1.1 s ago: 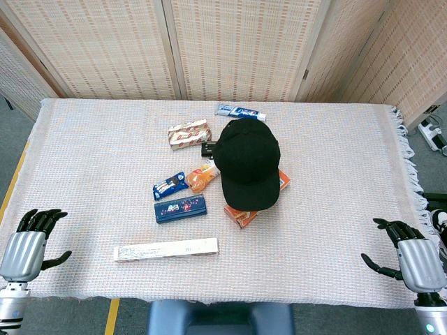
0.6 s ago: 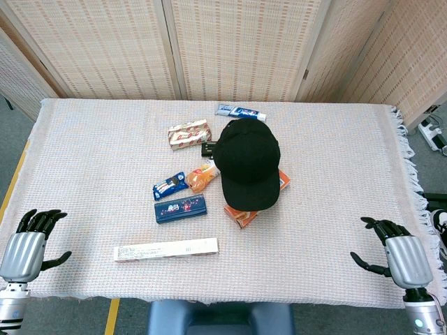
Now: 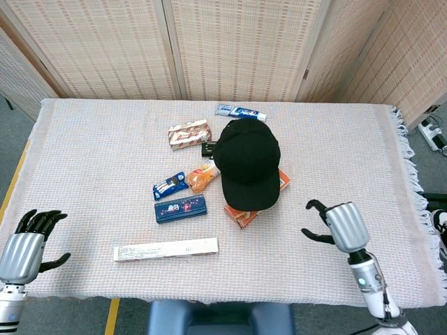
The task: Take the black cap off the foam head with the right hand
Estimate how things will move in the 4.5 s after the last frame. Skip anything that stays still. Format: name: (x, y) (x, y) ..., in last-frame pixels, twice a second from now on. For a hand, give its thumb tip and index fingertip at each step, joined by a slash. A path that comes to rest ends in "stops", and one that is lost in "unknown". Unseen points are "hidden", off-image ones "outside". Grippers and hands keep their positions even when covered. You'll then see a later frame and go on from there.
black baseball cap: (248, 164) (248, 164) (248, 164) (248, 163) (248, 151) (249, 124) (267, 106) (301, 129) (306, 152) (305, 164)
right robot hand: (302, 230)/(307, 207) (279, 214)/(281, 193) (267, 208)/(268, 188) (267, 205)/(263, 187) (270, 186)/(268, 172) (268, 147)/(268, 136) (286, 124)/(289, 109) (321, 143)/(321, 132) (321, 171)/(321, 160) (313, 193)/(322, 160)

